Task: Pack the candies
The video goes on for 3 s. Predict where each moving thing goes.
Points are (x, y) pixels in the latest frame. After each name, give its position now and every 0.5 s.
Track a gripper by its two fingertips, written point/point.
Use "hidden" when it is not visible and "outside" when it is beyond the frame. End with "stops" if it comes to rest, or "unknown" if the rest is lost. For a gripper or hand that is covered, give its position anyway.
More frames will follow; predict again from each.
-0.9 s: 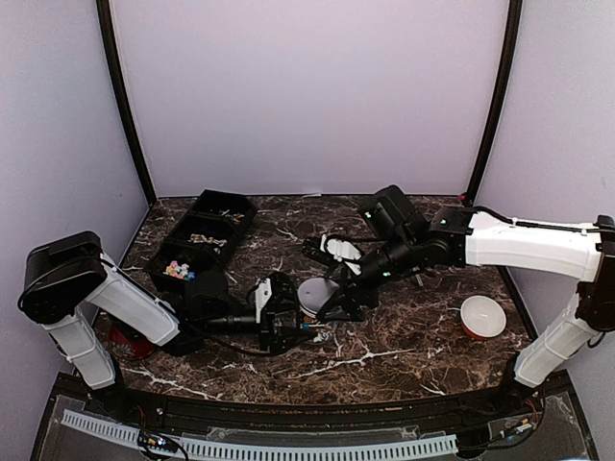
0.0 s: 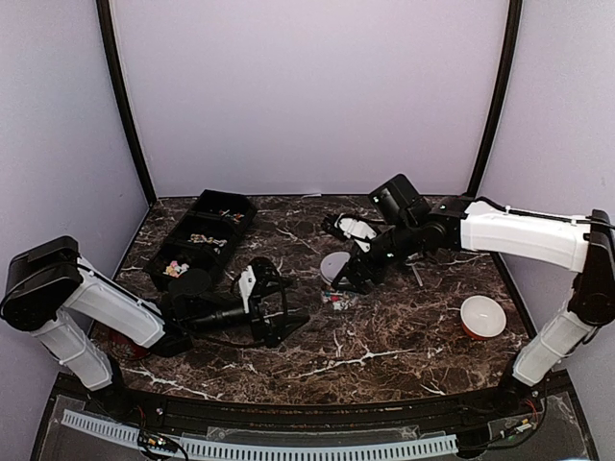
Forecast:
lidded candy jar: (339, 282) (330, 267) (313, 258) stops
robot's left gripper: (291, 282)/(308, 318) (255, 266)/(282, 293) (214, 268)/(245, 287) (198, 274)/(232, 290) (190, 265)/(225, 275) (179, 244)/(211, 244) (140, 234)/(173, 234)
robot's right gripper: (334, 285)/(349, 258) (320, 268)/(338, 246) (304, 261)/(323, 239) (307, 257)/(329, 233) (381, 216)/(413, 203) (451, 215)/(487, 212) (471, 234)/(507, 233)

